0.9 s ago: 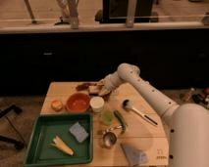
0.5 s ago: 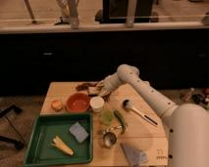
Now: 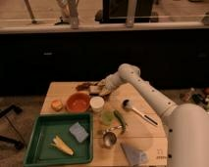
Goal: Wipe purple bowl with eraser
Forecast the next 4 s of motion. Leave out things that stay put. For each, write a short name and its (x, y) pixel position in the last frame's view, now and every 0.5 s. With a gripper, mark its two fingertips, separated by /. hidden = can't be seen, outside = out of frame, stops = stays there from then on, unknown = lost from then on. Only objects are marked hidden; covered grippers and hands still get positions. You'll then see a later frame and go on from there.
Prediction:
whiteboard eraser: (95, 91) (97, 86) (93, 85) (94, 89) (98, 90) (98, 86) (97, 86) (97, 88) (100, 89)
robot's right gripper: (99, 91)/(99, 89) (100, 87)/(100, 86) (97, 86)/(97, 85) (97, 89)/(97, 88) (101, 90)/(101, 89) (101, 87)/(101, 86) (100, 87)/(100, 86) (100, 89)/(100, 88) (103, 89)/(103, 88)

